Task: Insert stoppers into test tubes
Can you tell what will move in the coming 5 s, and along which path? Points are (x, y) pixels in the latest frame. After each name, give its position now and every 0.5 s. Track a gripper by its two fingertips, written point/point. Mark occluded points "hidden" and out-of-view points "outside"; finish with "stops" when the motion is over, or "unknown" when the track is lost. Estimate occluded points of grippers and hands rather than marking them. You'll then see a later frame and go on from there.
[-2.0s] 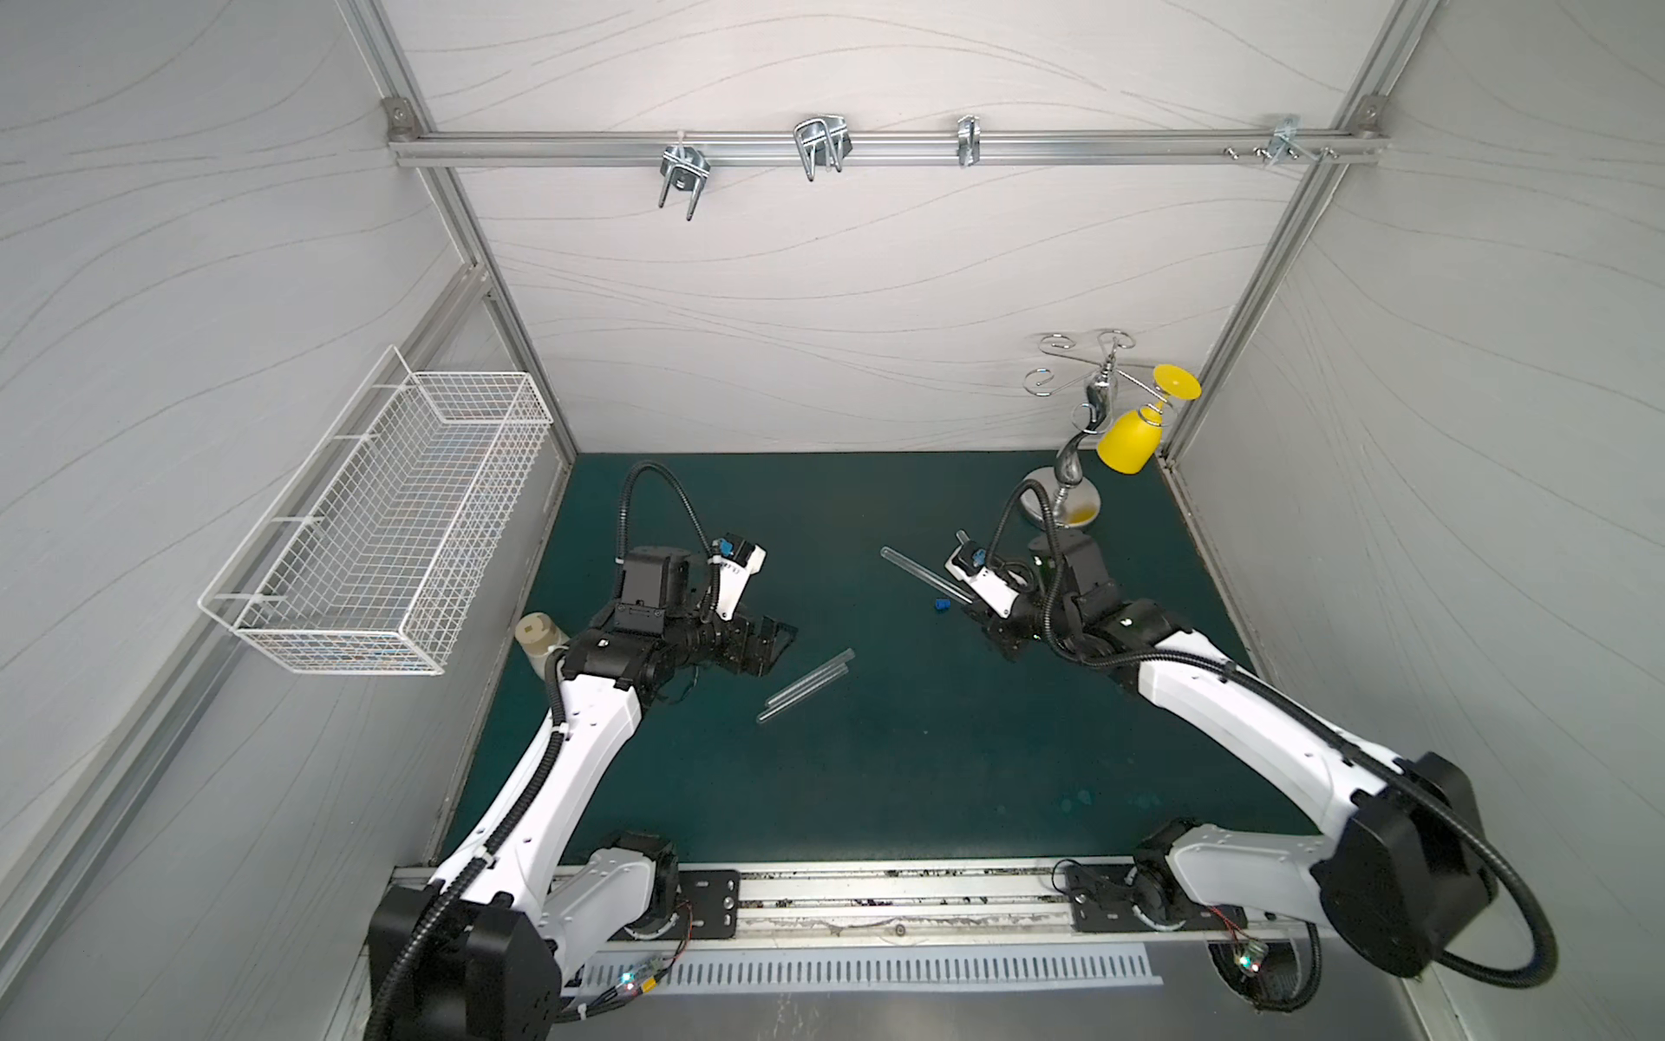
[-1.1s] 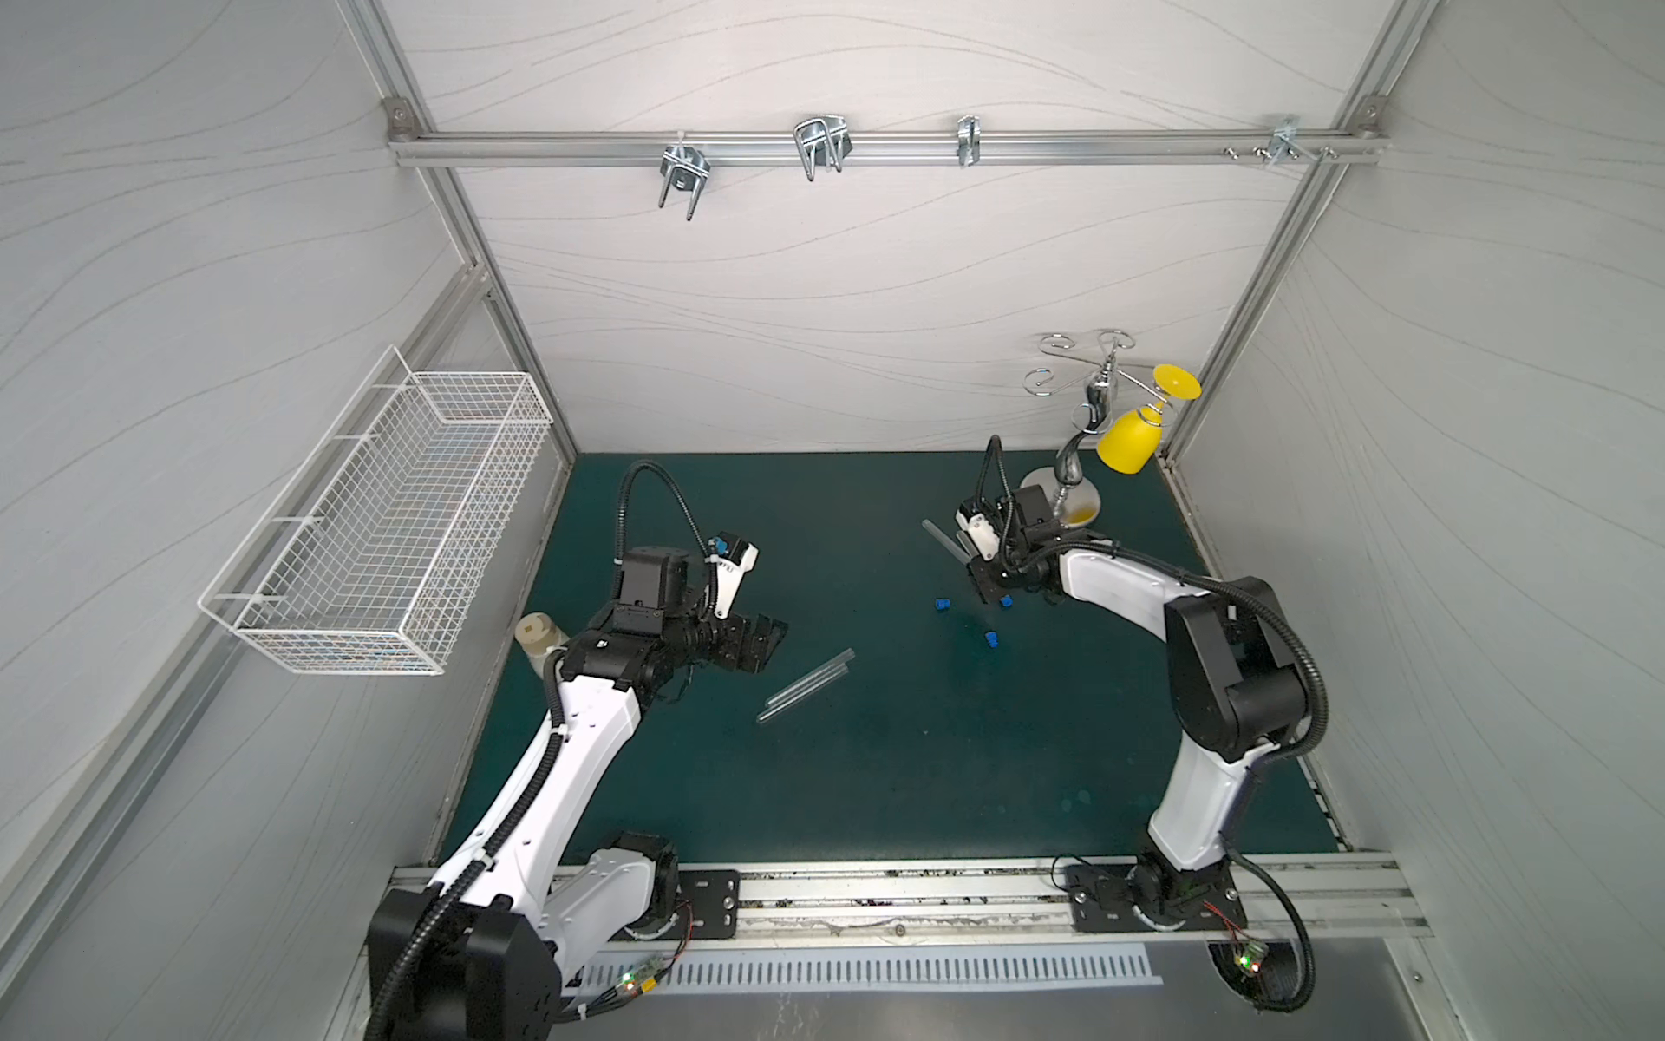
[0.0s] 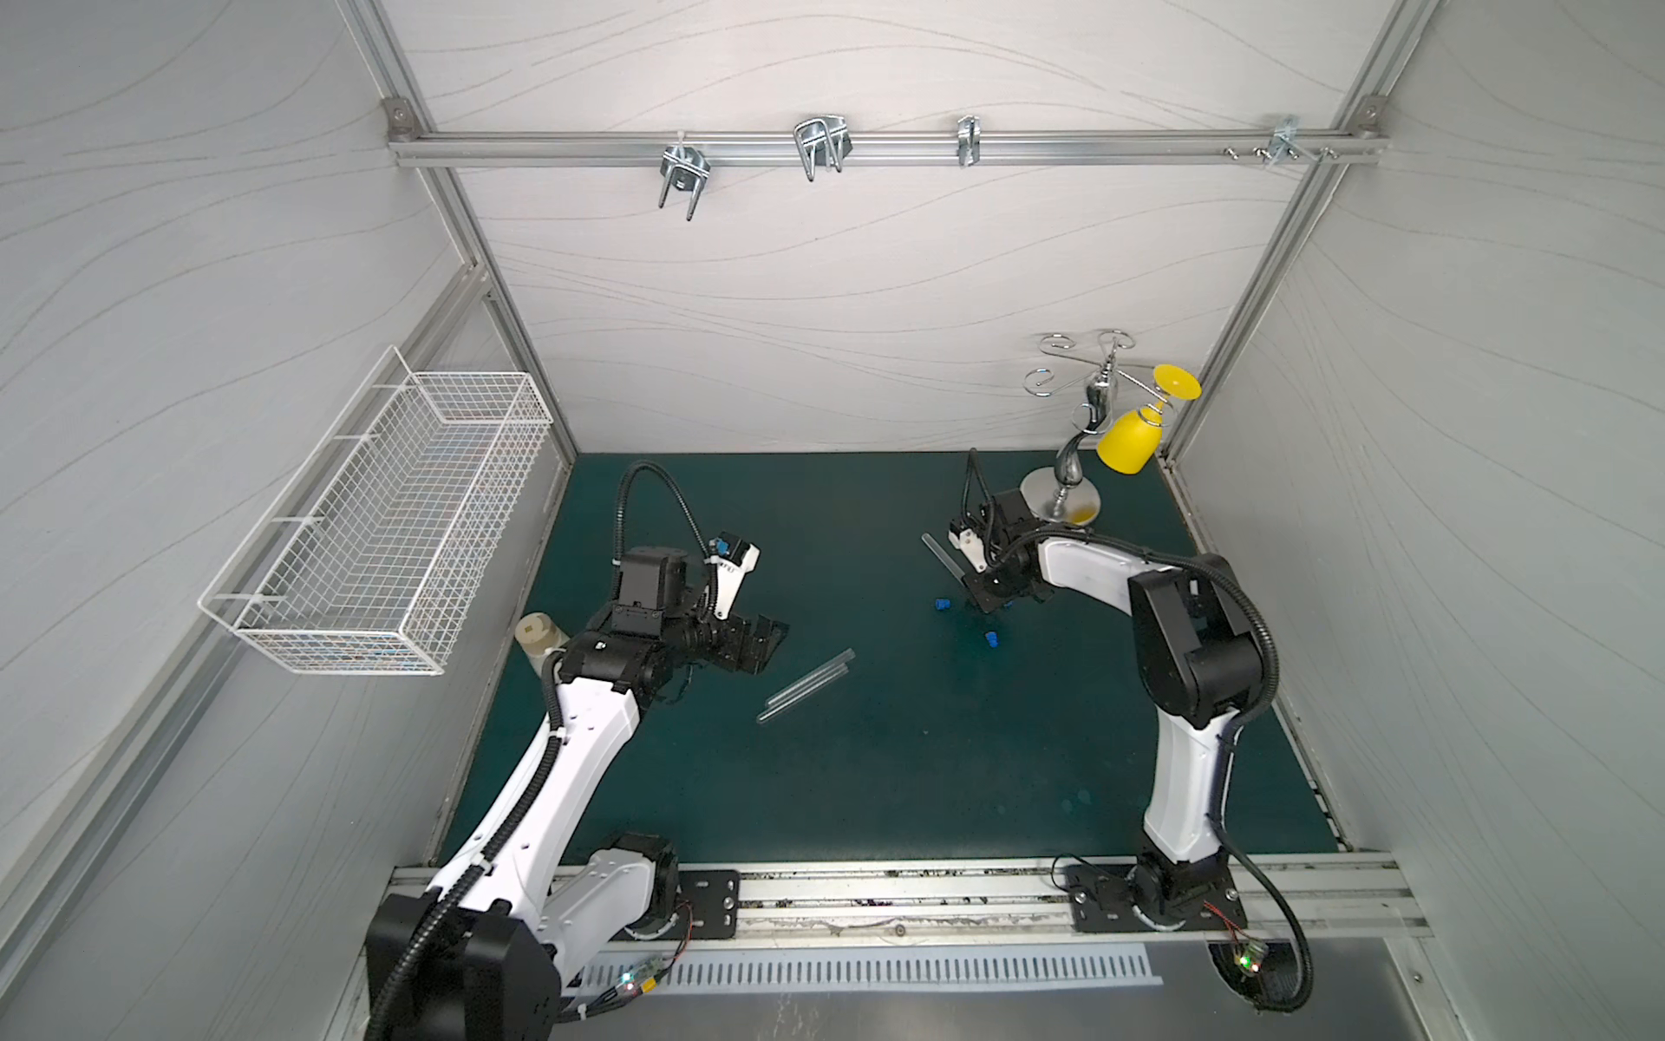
clear test tube: (809, 677) (809, 677) (809, 677) (809, 677) (809, 677) (809, 677) (809, 676) (805, 670) (801, 665) (799, 657) (804, 635)
left gripper: (791, 625)/(770, 658) (796, 638)/(775, 669) (812, 658)/(786, 690) (816, 676)/(788, 699) (811, 671)/(786, 694) (809, 672)/(786, 692) (806, 674)/(786, 692) (799, 676)/(786, 690) (793, 673)/(786, 684) (790, 669)/(785, 680) (784, 657)/(781, 670)
right gripper: (991, 601)/(973, 606) (1002, 580)/(983, 575) (1020, 586)/(1041, 622) (1039, 632)/(1063, 683) stops

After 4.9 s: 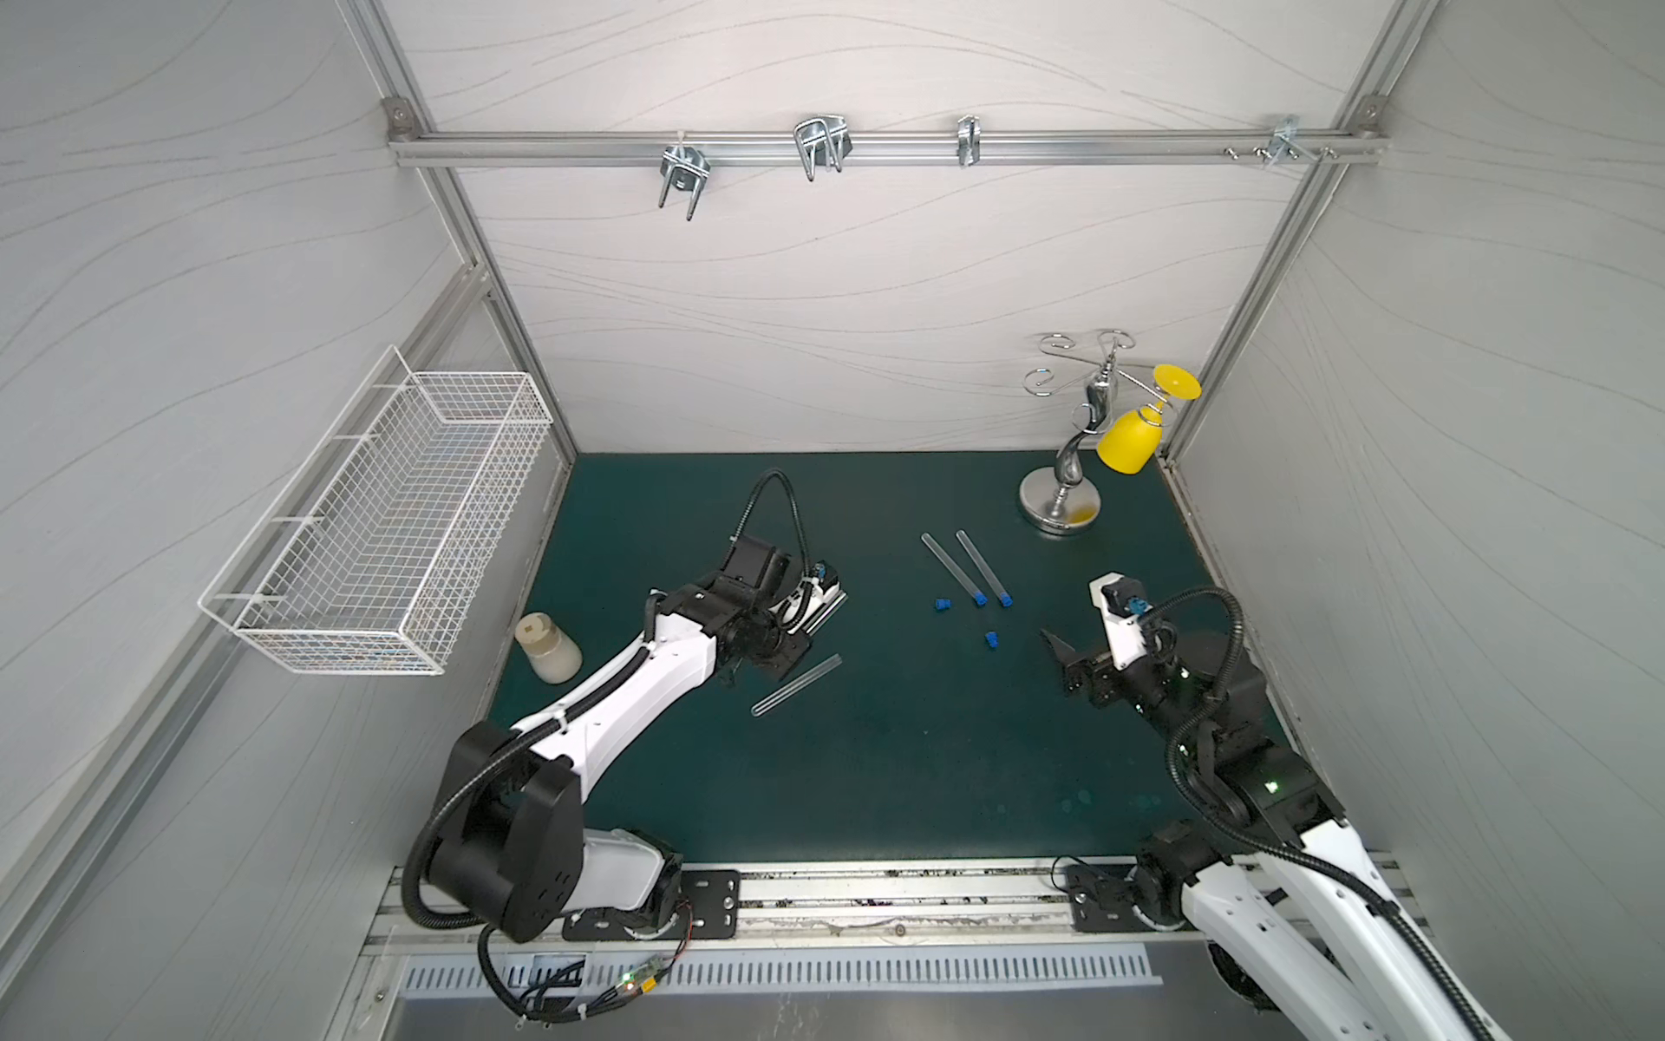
clear test tube: (804, 632) (804, 651) (804, 669) (804, 671) (804, 671) (804, 671) (804, 671) (809, 664) (830, 628) (833, 606) (830, 600)
left gripper: (786, 653)/(783, 666) (773, 684)/(770, 697) (778, 695)/(775, 708) (778, 695)/(778, 708) (778, 695)/(778, 708) (778, 695)/(778, 708) (779, 694)/(779, 707) (790, 679)/(787, 696) (817, 631)/(804, 654) (820, 612)/(819, 632) (824, 603)/(827, 619)
right gripper: (1041, 627)/(1067, 690) (1007, 632)/(1041, 684) (934, 614)/(976, 656) (871, 625)/(895, 640) (832, 653)/(856, 664) (816, 665)/(836, 673) (811, 663)/(824, 671) (821, 650)/(831, 658) (868, 603)/(878, 614) (864, 587)/(871, 599) (851, 586)/(854, 599)

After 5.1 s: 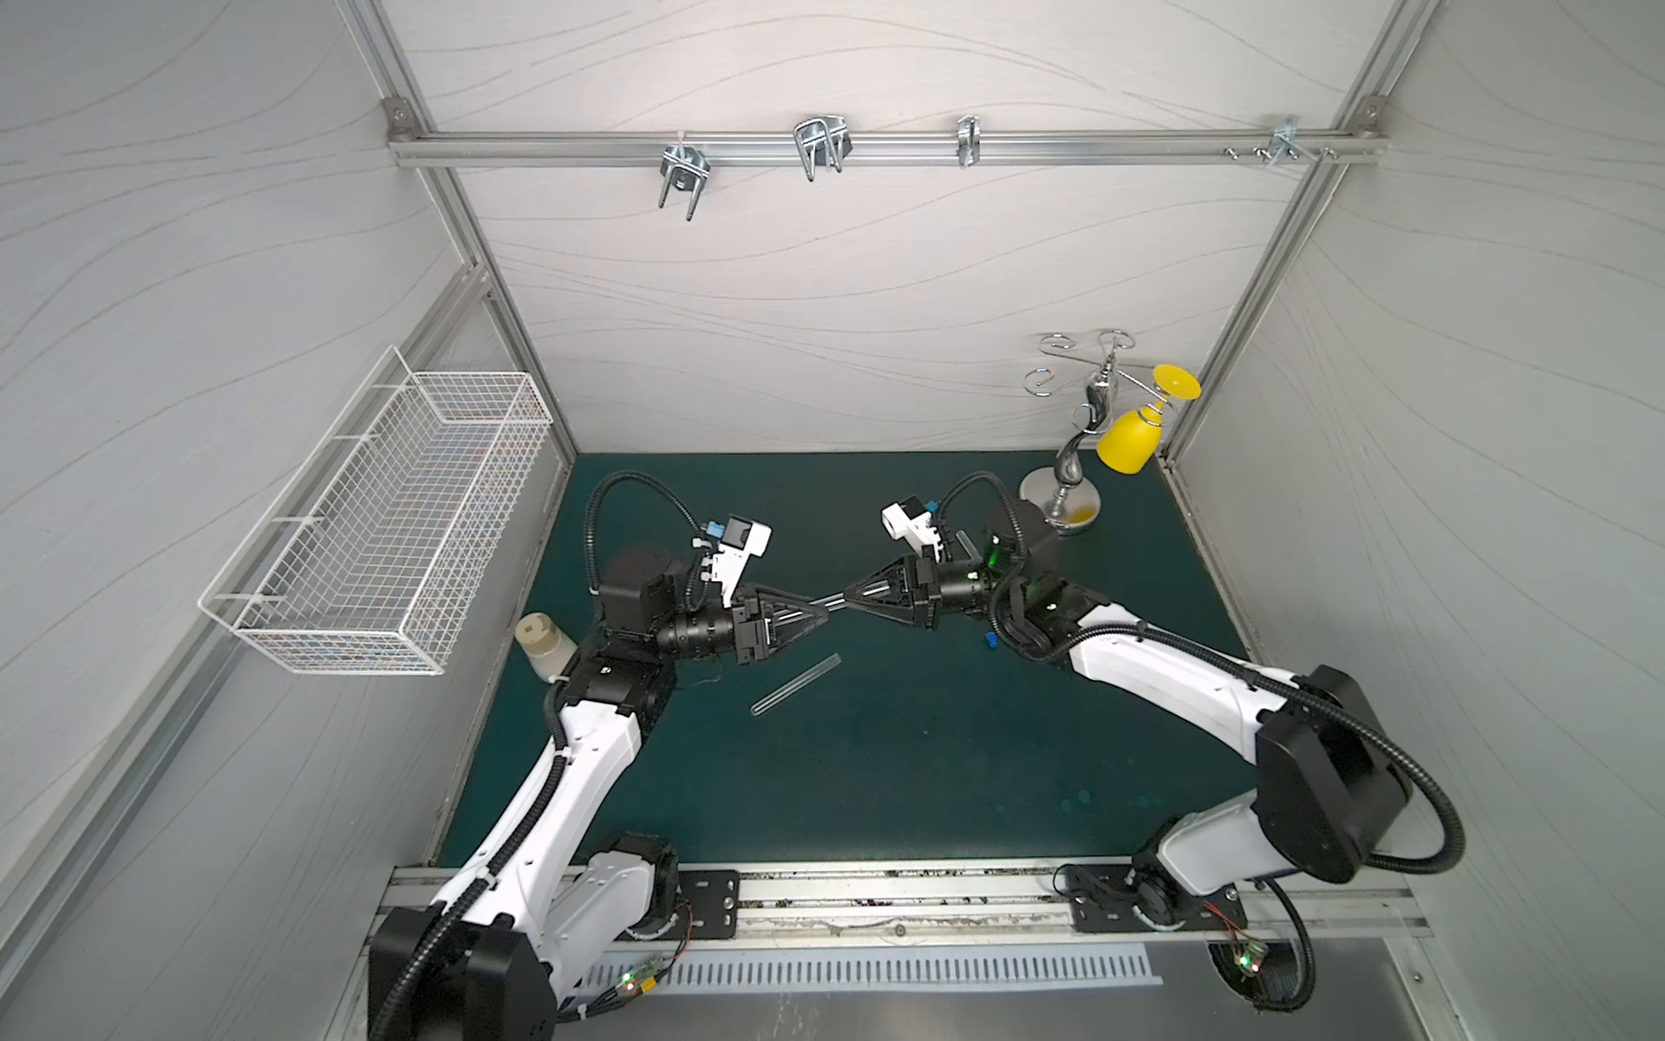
clear test tube: (827, 604) (822, 601) (822, 601) (822, 612) (814, 638) stops
left gripper: (825, 604)/(827, 619) (822, 601)/(825, 614) (822, 601)/(825, 614) (822, 612)/(825, 625) (814, 640)/(814, 651) stops
right gripper: (845, 591)/(848, 604) (835, 588)/(840, 601) (835, 588)/(840, 601) (840, 596)/(845, 609) (944, 552)/(955, 567) (973, 601)/(986, 612) (978, 625)/(997, 628) (979, 627)/(1000, 630) stops

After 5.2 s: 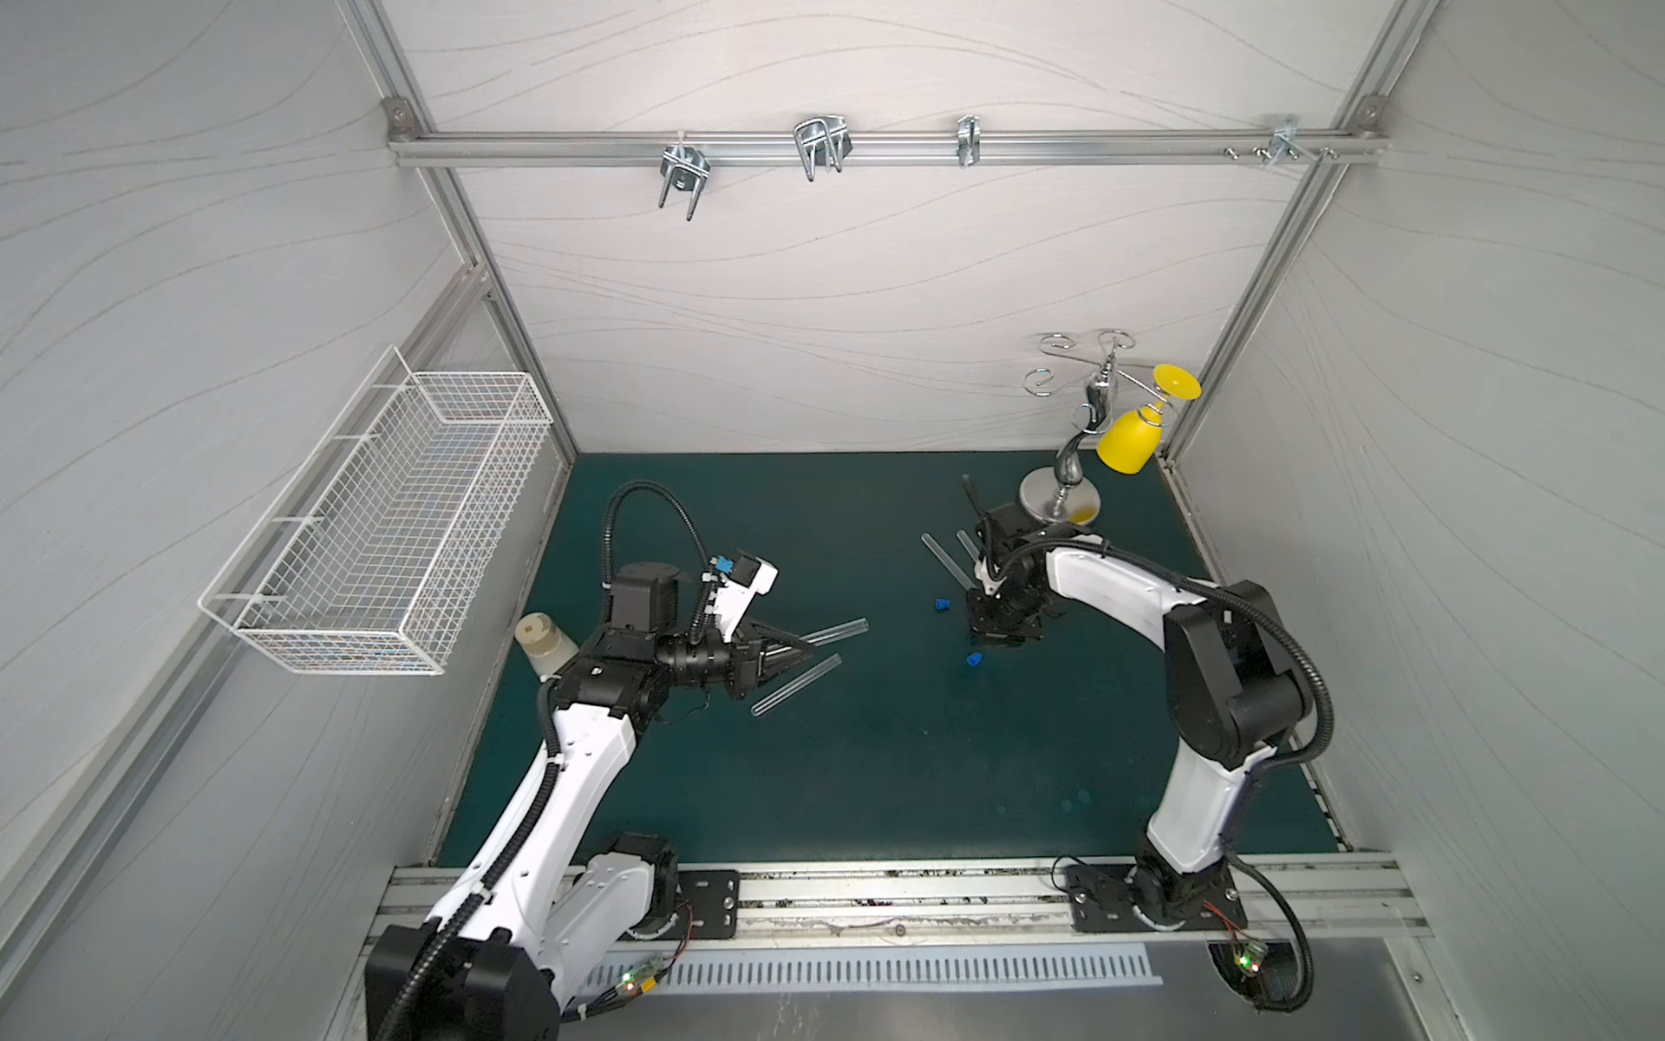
small blue stopper: (973, 658) (981, 677) (1005, 680) hidden (1004, 674) (1003, 675) (1004, 678) (1009, 688) (996, 699) (989, 700) hidden
right gripper: (970, 643)/(991, 645) (950, 640)/(973, 643) (985, 663)/(1008, 667) (997, 676)/(1021, 681) (992, 670)/(1015, 675) (986, 668)/(1010, 670) (987, 672)/(1010, 670) (1003, 663)/(1024, 664) (988, 670)/(1010, 671) (967, 691)/(990, 689) (981, 699)/(999, 700)

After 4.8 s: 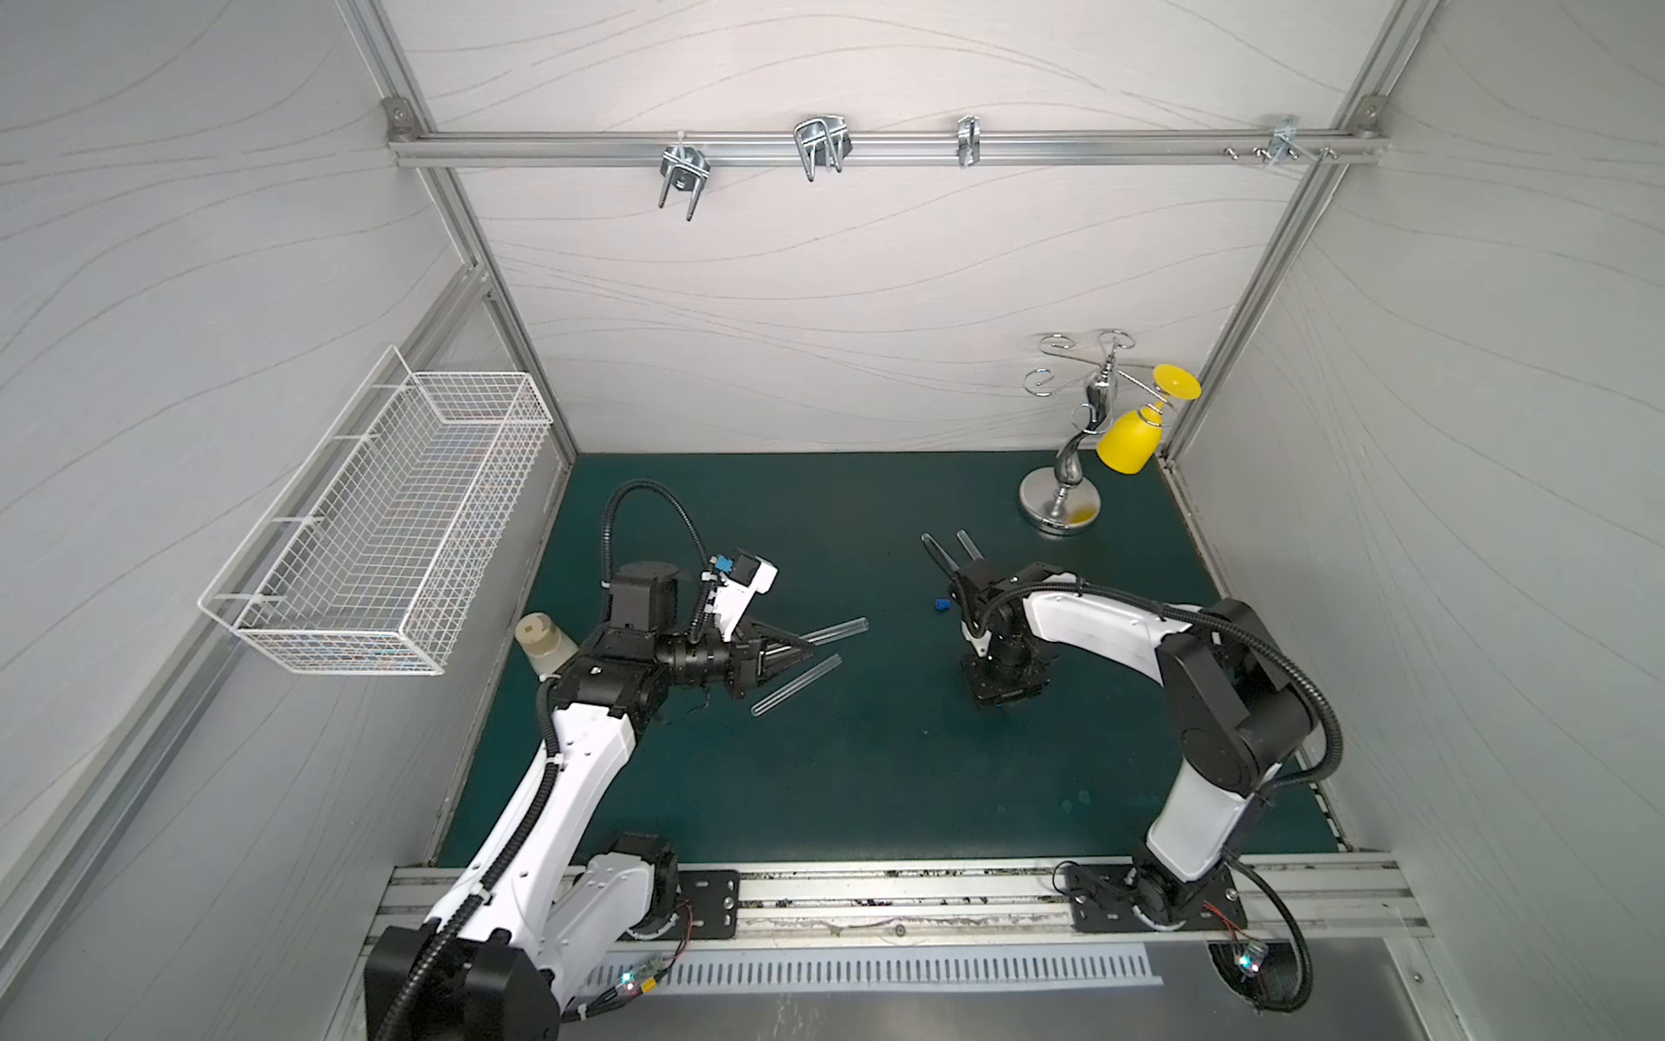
clear test tube: (812, 640) (812, 640) (812, 640) (817, 645) (823, 650) (831, 658) (840, 670) (847, 678) stops
left gripper: (812, 640)/(812, 653) (812, 640)/(812, 653) (812, 640)/(812, 653) (817, 645)/(817, 658) (823, 650)/(823, 663) (831, 658)/(831, 671) (840, 671)/(840, 684) (847, 680)/(847, 693) stops
right gripper: (978, 700)/(999, 700) (985, 698)/(999, 700) (986, 697)/(997, 700) (977, 680)/(986, 686) (967, 658)/(973, 669) (950, 651)/(955, 664) (925, 665)/(929, 678) (908, 675)/(911, 688) (903, 676)/(906, 689) stops

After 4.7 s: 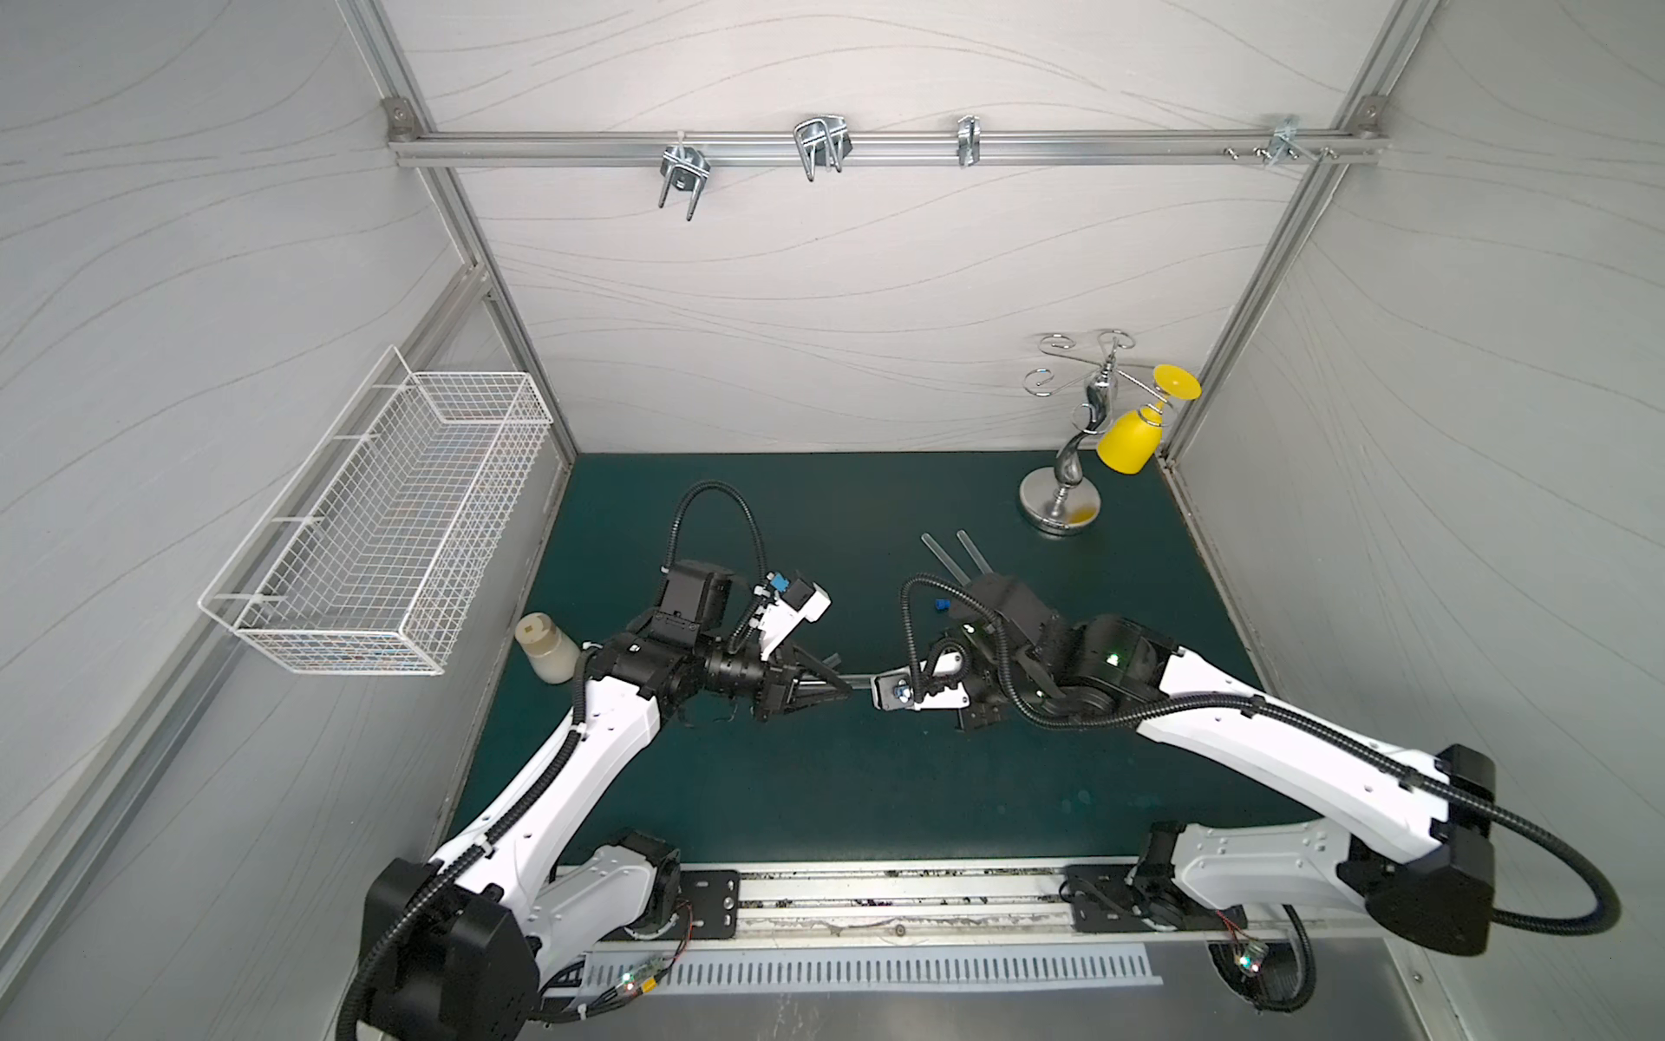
clear test tube: (851, 682) (851, 682) (851, 682) (847, 669) (843, 655) stops
left gripper: (853, 684)/(851, 695) (852, 684)/(851, 695) (851, 684)/(851, 695) (844, 672)/(843, 682) (838, 658)/(836, 668) stops
right gripper: (898, 679)/(900, 692) (894, 678)/(896, 691) (890, 677)/(893, 690) (916, 658)/(917, 673) (945, 636)/(946, 657) (935, 633)/(941, 666) (915, 637)/(923, 663) (910, 635)/(915, 655) (907, 632)/(911, 649) stops

